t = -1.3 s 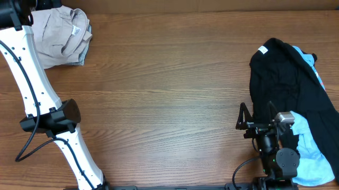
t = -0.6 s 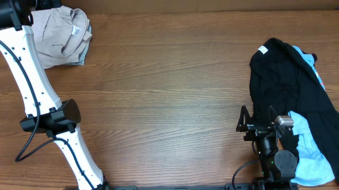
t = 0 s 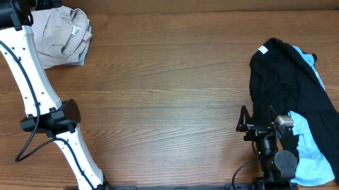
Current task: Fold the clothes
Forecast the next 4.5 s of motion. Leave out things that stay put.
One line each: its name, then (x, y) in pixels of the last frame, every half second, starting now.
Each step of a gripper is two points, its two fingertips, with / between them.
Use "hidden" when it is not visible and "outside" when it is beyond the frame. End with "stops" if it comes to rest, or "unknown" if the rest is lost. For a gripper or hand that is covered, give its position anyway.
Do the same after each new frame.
robot's left gripper: outside outside (113, 32)/(146, 42) (97, 67)/(129, 73) (82, 100)/(115, 102) (76, 108)/(109, 108) (85, 110)/(115, 111) stops

